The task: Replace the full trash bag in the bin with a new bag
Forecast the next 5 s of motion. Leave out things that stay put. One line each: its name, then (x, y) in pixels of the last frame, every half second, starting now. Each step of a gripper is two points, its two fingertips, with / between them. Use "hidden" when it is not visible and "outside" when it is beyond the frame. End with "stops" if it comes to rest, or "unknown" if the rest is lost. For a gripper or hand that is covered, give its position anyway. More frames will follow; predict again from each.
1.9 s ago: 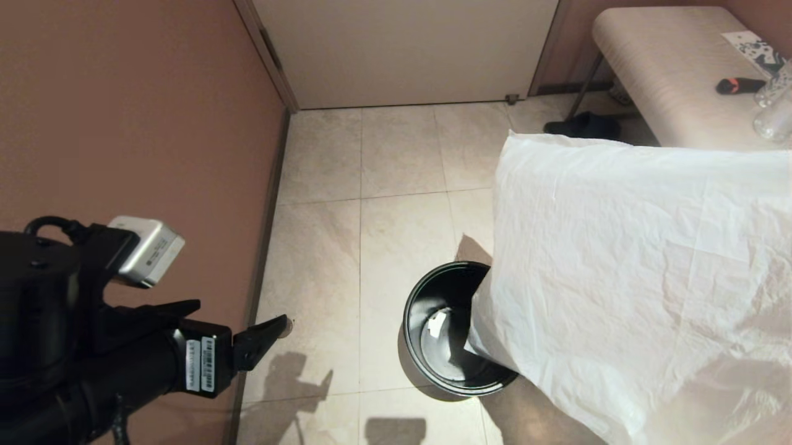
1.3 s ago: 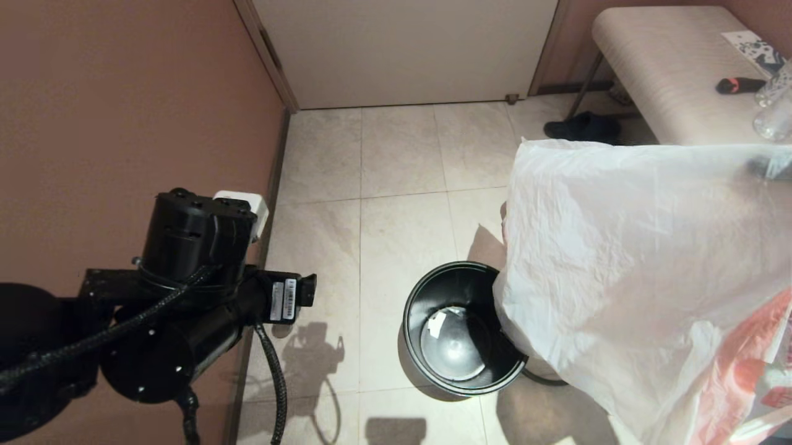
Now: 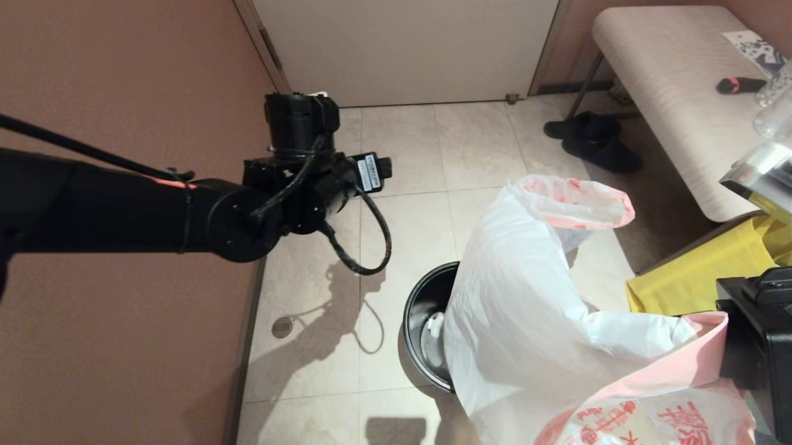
white trash bag with pink rim: (567, 340) (558, 339) (553, 340) (553, 344) (553, 348) (556, 356) (561, 367) (551, 366) (535, 360) (525, 360) (518, 362)
robot's left gripper: (325, 171)/(385, 162) (411, 178)/(458, 171) (455, 189)/(492, 172) (476, 207)/(510, 186) (480, 263)/(522, 249) (473, 311)/(521, 304) (456, 348)/(507, 352) (436, 320)/(483, 322) (418, 283)/(462, 278) (411, 258)/(456, 250) (409, 232)/(453, 220)
robot's right gripper: (587, 328)/(588, 327) (564, 343)/(564, 342) (548, 362)/(549, 361) (544, 371)/(545, 371) (550, 370)/(551, 370) (572, 364)/(573, 364) (575, 369)/(575, 369) (547, 357)/(547, 357) (518, 370)/(519, 370) (515, 400)/(516, 400) outside

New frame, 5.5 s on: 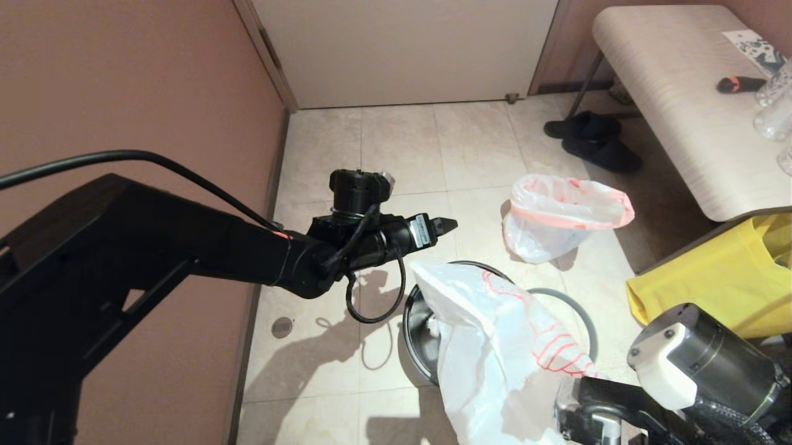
white trash bag with pink rim: (510, 365) (516, 357) (520, 352) (520, 353) (520, 353) (522, 354) (524, 358) (532, 368) (527, 360) stops
robot's left gripper: (408, 236)/(452, 223) (374, 229)/(418, 214) (380, 231)/(409, 222) (431, 241)/(432, 240) (426, 222)/(427, 222) (430, 240)/(430, 240) (444, 247)/(444, 247) (454, 286)/(455, 286) (447, 298)/(447, 298) (431, 277)/(432, 277) (403, 248)/(404, 248)
robot's right gripper: outside (532, 432)/(533, 431) (519, 405)/(520, 404) (518, 397)/(519, 396) (526, 415)/(527, 413) (535, 427)/(535, 426) outside/(541, 444) outside outside outside outside

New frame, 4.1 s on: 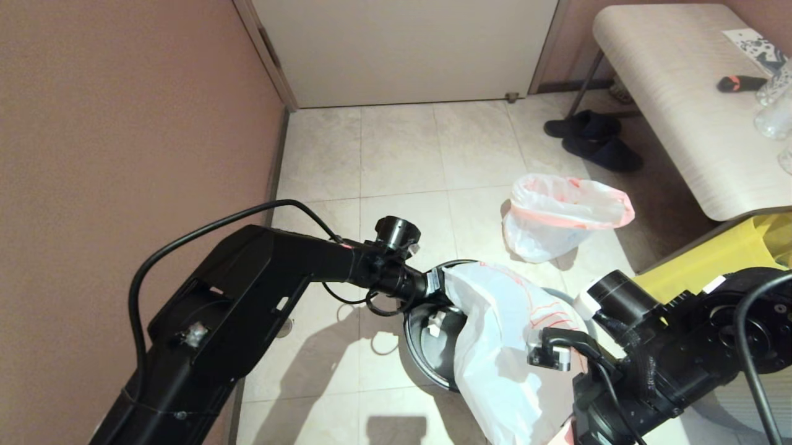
white trash bag with pink rim: (526, 358) (527, 360) (527, 362) (521, 364) (515, 366) (513, 367) (509, 371) stops
robot's left gripper: (444, 298)/(444, 298) (429, 271)/(430, 271) (400, 245)/(401, 245) (403, 238)/(404, 238) (428, 229)/(429, 228) (461, 264)/(462, 263) (475, 294)/(476, 293) (467, 313)/(468, 313) (446, 297)/(447, 297) (421, 268)/(422, 267) (357, 265)/(357, 264)
robot's right gripper: outside outside outside outside outside outside outside outside outside outside (475, 399)/(475, 398)

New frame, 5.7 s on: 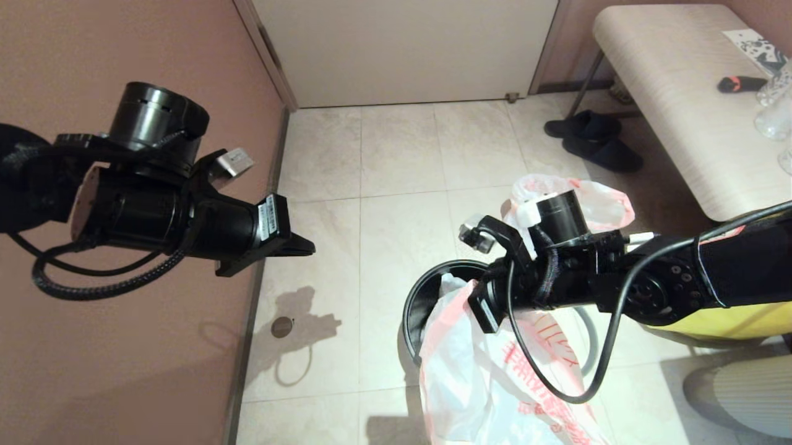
white trash bag with pink rim: (504, 371) (480, 355) (462, 326) (450, 309) (455, 292) (461, 289) (462, 302) (467, 305) stops
robot's left gripper: (307, 248)/(308, 248) (296, 247)/(297, 246) (303, 250)/(304, 250) (303, 251)/(305, 251) (305, 248)/(306, 248) (310, 249)/(312, 249) (331, 251)/(332, 251) (348, 257)/(349, 256) (350, 257)/(350, 257) (361, 245)/(362, 245) (405, 253)/(406, 252)
robot's right gripper: (447, 297)/(448, 296) (445, 250)/(445, 249) (469, 219)/(469, 218) (469, 209)/(470, 209) (472, 205)/(473, 205) (498, 209)/(499, 208) (508, 222)/(512, 220) (513, 219)/(545, 208) (516, 229)/(559, 218) (520, 260)/(555, 248) (510, 272)/(545, 260)

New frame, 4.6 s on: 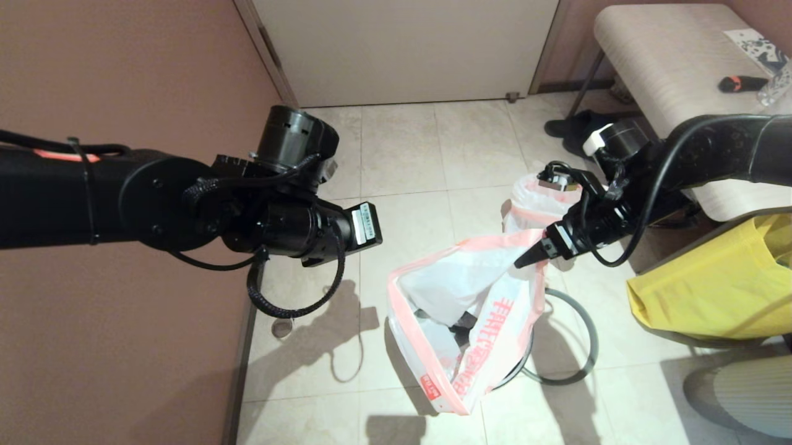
robot's left gripper: (368, 241)/(369, 240) (417, 257)/(418, 257) (438, 287)/(439, 287) (442, 288)/(443, 288) (426, 293)/(428, 292) (423, 296)/(424, 295) (401, 302)/(436, 293) (395, 304)/(432, 294) (410, 306)/(410, 306) (397, 322)/(398, 321) (397, 319)/(398, 319)
robot's right gripper: (517, 263)/(553, 251) (508, 274)/(543, 261) (512, 269)/(548, 256) (553, 244)/(580, 236) (567, 255)/(568, 254) (563, 262)/(564, 261) (560, 261)/(561, 261) (559, 260)/(560, 260) (558, 262)/(559, 262) (555, 272)/(559, 270) (515, 272)/(539, 256)

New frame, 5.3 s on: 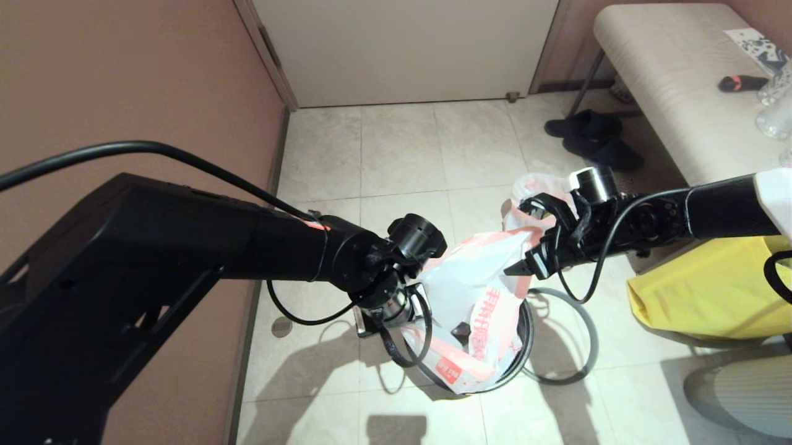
white trash bag with pink rim: (468, 310) (468, 310) (467, 310) (471, 321) (474, 327) (471, 330) (471, 335) (468, 333) stops
robot's left gripper: (397, 318)/(398, 318) (396, 319)/(397, 318) (393, 320)/(394, 320) (380, 339)/(381, 339) (373, 339)/(374, 339) (372, 329)/(373, 329) (364, 351)/(365, 351) (359, 369)/(360, 369) (353, 351)/(353, 350) (354, 349)/(355, 349) (354, 343)/(360, 341)
robot's right gripper: (507, 269)/(534, 253) (512, 271)/(529, 261) (517, 265)/(518, 265) (549, 274)/(550, 273) (563, 293)/(564, 293) (553, 311)/(554, 311) (560, 324)/(561, 323) (555, 336)/(556, 336) (534, 326)/(535, 326) (539, 322)/(539, 321) (549, 309)/(549, 309)

